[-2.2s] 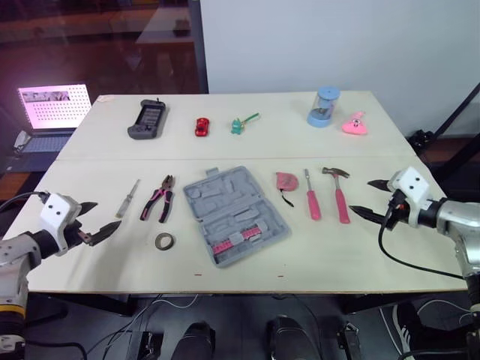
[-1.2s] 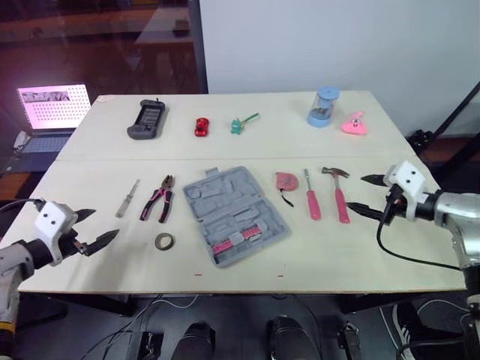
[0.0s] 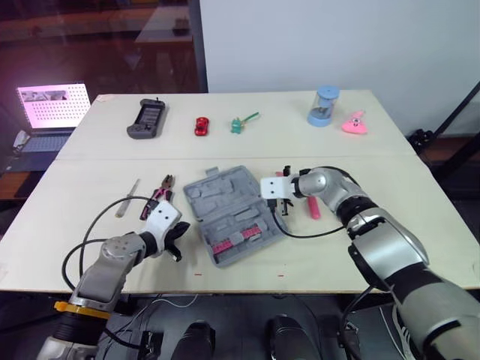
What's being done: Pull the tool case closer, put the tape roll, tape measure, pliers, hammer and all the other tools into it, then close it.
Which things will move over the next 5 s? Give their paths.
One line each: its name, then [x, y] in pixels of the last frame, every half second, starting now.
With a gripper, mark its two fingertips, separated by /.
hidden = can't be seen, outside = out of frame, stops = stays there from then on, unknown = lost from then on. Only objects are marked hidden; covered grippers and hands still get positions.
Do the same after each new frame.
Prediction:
grey tool case: [235, 217] [237, 217] [239, 220] [240, 228] [240, 238] [239, 247] [243, 255] stops
left gripper: [190, 224]/[187, 227] [198, 218]/[195, 222] [203, 217]/[200, 220] [205, 222]/[201, 225] [204, 232]/[201, 235] [204, 239]/[201, 242] [196, 244]/[195, 247] [154, 235]/[162, 243] [112, 227]/[130, 239] [79, 222]/[105, 238] [83, 236]/[113, 249]
right gripper: [264, 195]/[265, 200] [264, 199]/[265, 203] [267, 207]/[267, 210] [271, 218]/[270, 221] [274, 230]/[272, 233] [274, 239]/[273, 241] [283, 242]/[280, 245] [313, 231]/[307, 242] [343, 220]/[333, 238] [360, 210]/[349, 234] [325, 200]/[320, 227]

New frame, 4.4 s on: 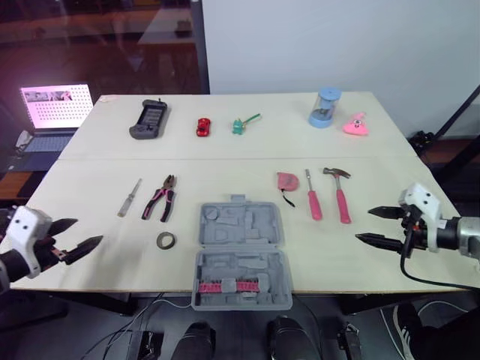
black tape roll: [165, 241] [167, 240] [169, 240] [171, 239] [171, 239] [171, 239] [170, 238] [168, 237] [181, 203] [195, 200] [208, 207]
left gripper: [78, 220]/[103, 236] [82, 233]/[111, 247] [87, 247]/[119, 257] [91, 260]/[127, 268] [146, 236]/[167, 242] [165, 234]/[179, 239] [170, 235]/[180, 239] [171, 235]/[177, 236] [185, 202]/[189, 204] [199, 198]/[203, 202] [213, 204]/[216, 209]
right gripper: [367, 211]/[355, 236] [332, 202]/[326, 229] [297, 192]/[297, 221] [262, 182]/[269, 214] [263, 189]/[267, 224] [264, 189]/[267, 223] [265, 187]/[267, 222] [265, 186]/[266, 219] [273, 185]/[271, 217] [277, 189]/[272, 220] [280, 195]/[272, 224]

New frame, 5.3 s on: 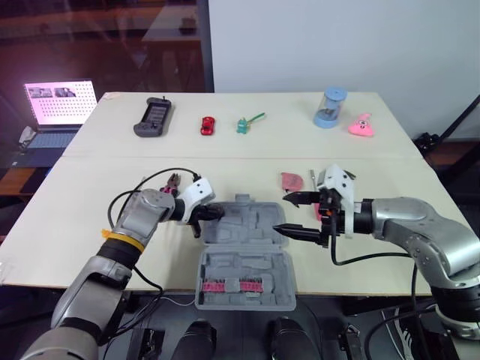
left gripper: [221, 208]/[224, 213] [218, 196]/[224, 206] [217, 192]/[223, 204] [221, 204]/[225, 210] [222, 208]/[225, 213] [170, 198]/[186, 214] [91, 221]/[118, 233] [95, 215]/[120, 230] [157, 185]/[171, 208] [178, 183]/[190, 211] [188, 190]/[201, 220]
right gripper: [282, 198]/[272, 227] [281, 195]/[270, 224] [278, 192]/[268, 221] [276, 190]/[266, 219] [277, 190]/[266, 219] [324, 195]/[310, 220] [367, 213]/[349, 231] [359, 216]/[340, 235] [320, 207]/[301, 232] [304, 200]/[288, 220] [294, 193]/[282, 207]

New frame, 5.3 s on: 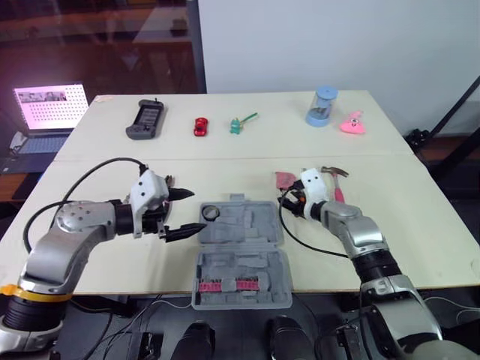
pink tape measure: [286, 181] [285, 185] [285, 189] [287, 196] [301, 216] [306, 235] [305, 250] [305, 256] [305, 256] [301, 244] [295, 224]
left gripper: [195, 193]/[208, 225] [196, 195]/[208, 226] [196, 196]/[209, 227] [198, 197]/[211, 228] [206, 199]/[217, 230] [210, 205]/[220, 235] [214, 208]/[222, 238] [215, 209]/[222, 239] [211, 213]/[218, 246] [204, 216]/[212, 248] [199, 215]/[209, 246]
right gripper: [288, 190]/[278, 199] [291, 194]/[283, 201] [293, 199]/[288, 204] [298, 207]/[295, 210] [308, 230]/[305, 233] [311, 250]/[308, 253] [307, 268]/[304, 271] [315, 266]/[305, 285] [313, 247]/[309, 279] [303, 229]/[304, 260] [296, 213]/[294, 239]

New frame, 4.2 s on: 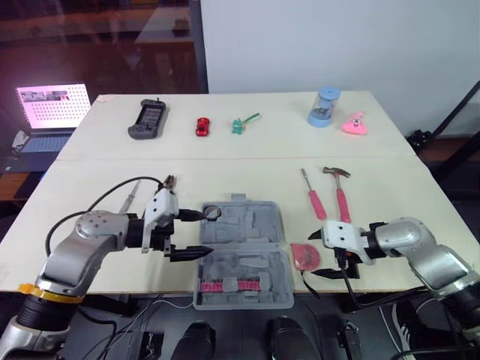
pink tape measure: [305, 256] [299, 236] [293, 216] [279, 204] [265, 210] stops
left gripper: [208, 217]/[215, 250] [202, 216]/[211, 247] [197, 215]/[207, 245] [192, 220]/[204, 249] [186, 228]/[199, 257] [183, 231]/[197, 258] [184, 228]/[198, 256] [186, 223]/[199, 252] [186, 222]/[199, 251] [182, 219]/[196, 247] [125, 215]/[149, 233]
right gripper: [307, 238]/[311, 272] [300, 222]/[300, 251] [293, 206]/[290, 230] [279, 198]/[275, 217] [267, 205]/[264, 220] [266, 205]/[264, 224] [263, 191]/[260, 217] [262, 187]/[260, 207] [264, 200]/[263, 208] [268, 201]/[266, 209] [322, 196]/[307, 208]

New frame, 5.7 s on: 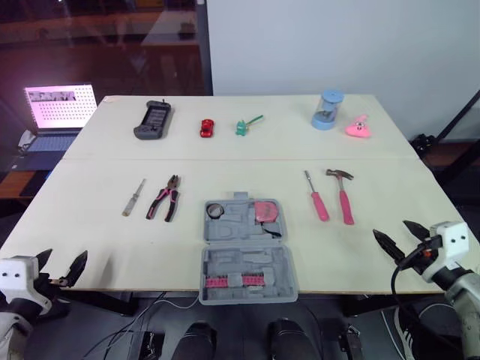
pink and black pliers: [165, 198] [165, 198] [165, 198] [165, 198] [166, 197] [175, 189] [206, 194] [237, 220] [239, 221] [240, 223] [243, 215]
left gripper: [53, 249]/[87, 250] [87, 219]/[120, 223] [126, 194]/[157, 195] [149, 187]/[174, 187] [161, 192]/[179, 193] [173, 183]/[187, 185] [209, 187]/[217, 199] [240, 210]/[244, 229] [240, 206]/[244, 229] [234, 194]/[238, 226] [185, 207]/[192, 239]
right gripper: [403, 220]/[373, 229] [332, 189]/[314, 208] [271, 175]/[263, 203] [272, 176]/[261, 201] [279, 177]/[267, 202] [281, 175]/[269, 201] [270, 179]/[266, 212] [256, 193]/[258, 228] [253, 204]/[254, 230] [253, 208]/[255, 227] [255, 201]/[256, 216]

